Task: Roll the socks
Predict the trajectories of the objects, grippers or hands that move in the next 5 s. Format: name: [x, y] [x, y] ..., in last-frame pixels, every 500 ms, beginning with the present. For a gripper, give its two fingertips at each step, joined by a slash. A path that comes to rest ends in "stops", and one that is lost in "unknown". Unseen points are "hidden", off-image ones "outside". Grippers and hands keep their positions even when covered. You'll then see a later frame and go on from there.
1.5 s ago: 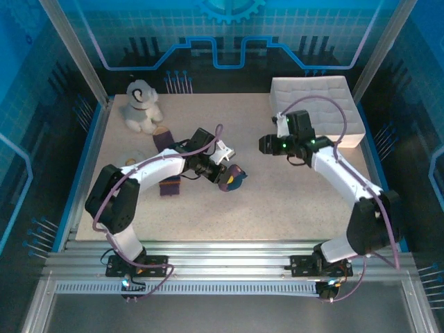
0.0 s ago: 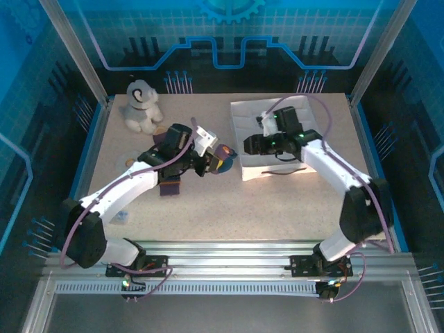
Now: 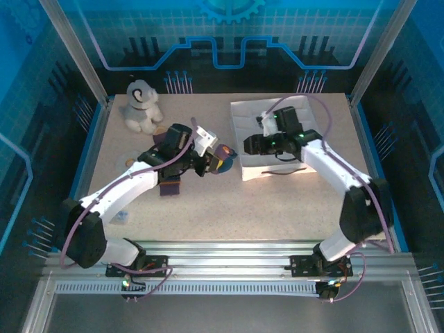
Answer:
rolled purple and teal sock: [223, 159] [223, 153] [224, 146] [224, 143] [223, 144] [222, 142] [226, 140] [238, 138] [249, 136] [251, 133] [249, 129]
robot's left gripper: [218, 160]/[219, 161] [216, 144]/[217, 145] [220, 143]/[220, 144] [219, 144]/[220, 145] [220, 145]/[220, 146] [219, 144]/[220, 144] [217, 142]/[218, 144] [220, 140]/[222, 145] [231, 150]/[236, 152] [238, 154]/[243, 155] [241, 156]/[243, 157]
robot's right gripper: [244, 147]/[253, 147] [244, 147]/[250, 137] [233, 148]/[235, 135] [225, 149]/[225, 138] [226, 150]/[224, 139] [224, 145]/[221, 138] [223, 140]/[223, 140] [241, 136]/[241, 136] [256, 135]/[256, 135] [254, 129]/[255, 129] [251, 127]/[251, 127]

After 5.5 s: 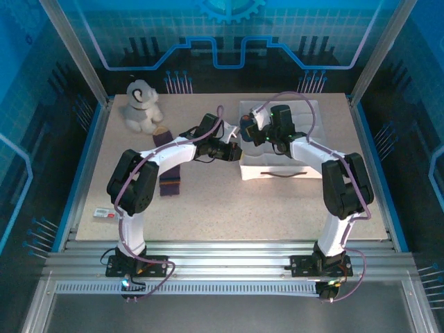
rolled purple and teal sock: [247, 128] [250, 130] [256, 136] [257, 136] [258, 137] hidden hidden [262, 136] [276, 132] stops
purple sock with tan toe: [168, 161] [168, 161] [168, 161] [168, 161] [168, 161] [168, 161] [168, 161] [174, 163] [196, 170] [206, 171] [206, 171]
white fabric organizer box: [282, 139] [284, 141] [286, 143] [287, 143] [289, 144] [290, 144] [290, 144] [294, 143] [310, 136] stops
robot's left gripper: [241, 156]/[242, 156] [242, 156]/[242, 156] [242, 156]/[242, 156] [242, 156]/[242, 156] [244, 153]/[247, 154] [212, 142]/[219, 142] [176, 171]/[180, 170] [183, 177]/[185, 177] [213, 183]/[215, 182] [207, 169]/[211, 168] [186, 180]/[190, 179]
robot's right gripper: [249, 129]/[249, 128] [252, 131]/[253, 131] [256, 141]/[260, 138] [251, 135]/[263, 128] [265, 122]/[277, 118] [251, 128]/[262, 125] [211, 161]/[220, 157] [220, 173]/[228, 168] [246, 174]/[254, 169] [231, 204]/[233, 192] [218, 202]/[217, 191]

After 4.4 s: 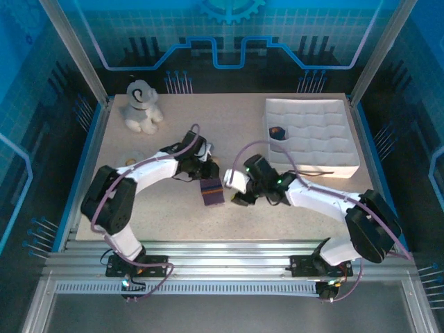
purple sock with tan toe: [206, 171] [206, 171] [206, 171] [207, 171] [211, 171] [214, 171] stops
robot's left gripper: [213, 175]/[217, 175] [187, 178]/[192, 178] [185, 181]/[189, 180] [184, 182]/[189, 183] [212, 193]/[216, 202] [221, 194]/[224, 204] [225, 193]/[228, 203] [227, 198]/[227, 198] [227, 193]/[227, 193] [220, 188]/[220, 188] [218, 195]/[218, 195]
robot's right gripper: [233, 196]/[237, 185] [221, 203]/[220, 191] [218, 205]/[216, 194] [216, 198]/[216, 198] [229, 195]/[229, 195] [234, 196]/[234, 196] [234, 196]/[234, 196] [235, 196]/[235, 196] [235, 195]/[237, 190] [231, 195]/[234, 190] [226, 198]/[229, 193]

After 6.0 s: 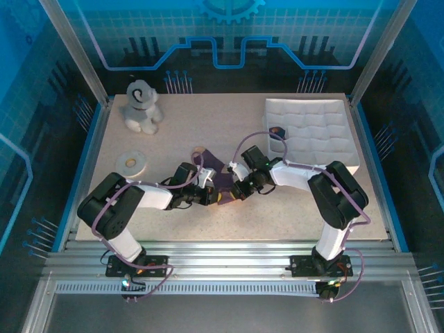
purple sock with tan toe: [216, 174] [216, 174] [216, 174] [217, 174] [219, 174] [224, 174] [226, 178] [228, 183] stops
robot's left gripper: [219, 197]/[219, 197] [218, 194]/[221, 197] [225, 196]/[227, 205] [223, 197]/[223, 206] [225, 198]/[225, 200] [230, 203]/[230, 203] [237, 214]/[237, 214] [235, 210]/[235, 210] stops
robot's right gripper: [233, 195]/[233, 195] [234, 193]/[234, 193] [234, 194]/[234, 194] [234, 194]/[234, 194] [234, 194]/[235, 194] [246, 192]/[252, 190] [260, 189]/[266, 184] [255, 202]/[259, 193] [245, 210]/[245, 198] [242, 213]/[241, 200] [242, 213]/[242, 202]

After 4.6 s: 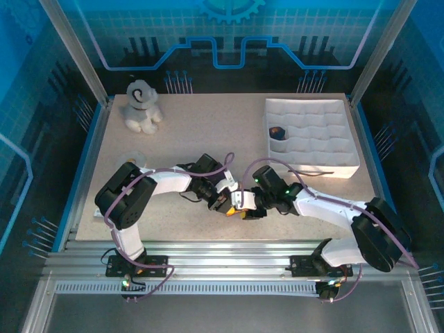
robot's left gripper: [233, 210]/[233, 210] [233, 210]/[233, 210] [229, 206]/[230, 208] [218, 198]/[222, 206] [225, 199]/[228, 209] [228, 203]/[230, 207] [229, 200]/[229, 200] [228, 205]/[228, 205] [226, 204]/[228, 206] [226, 196]/[228, 204] [232, 201]/[232, 208]
robot's right gripper: [242, 213]/[241, 200] [242, 212]/[241, 202] [241, 209]/[241, 209] [242, 210]/[242, 210] [241, 208]/[241, 208] [243, 207]/[243, 207] [241, 205]/[242, 204] [242, 208]/[243, 207] stops

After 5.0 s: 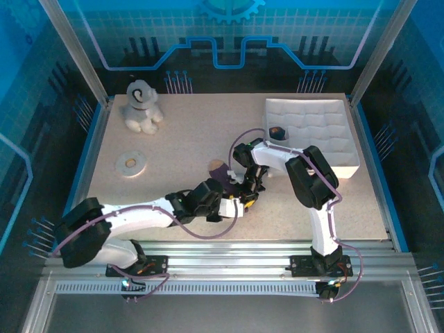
robot's left gripper: [232, 201]/[232, 209] [235, 198]/[235, 204] [236, 198]/[236, 201] [234, 196]/[236, 204] [236, 201]/[236, 201] [238, 199]/[238, 199] [237, 198]/[237, 198] [237, 197]/[237, 197] [233, 196]/[235, 198] [229, 199]/[231, 207] [233, 199]/[232, 208]
robot's right gripper: [244, 209]/[244, 209] [244, 209]/[245, 208] [245, 208]/[246, 208] [245, 208]/[246, 208] [244, 209]/[248, 207] [245, 204]/[252, 203] [251, 200]/[258, 199] [247, 194]/[254, 194] [244, 197]/[249, 197] stops

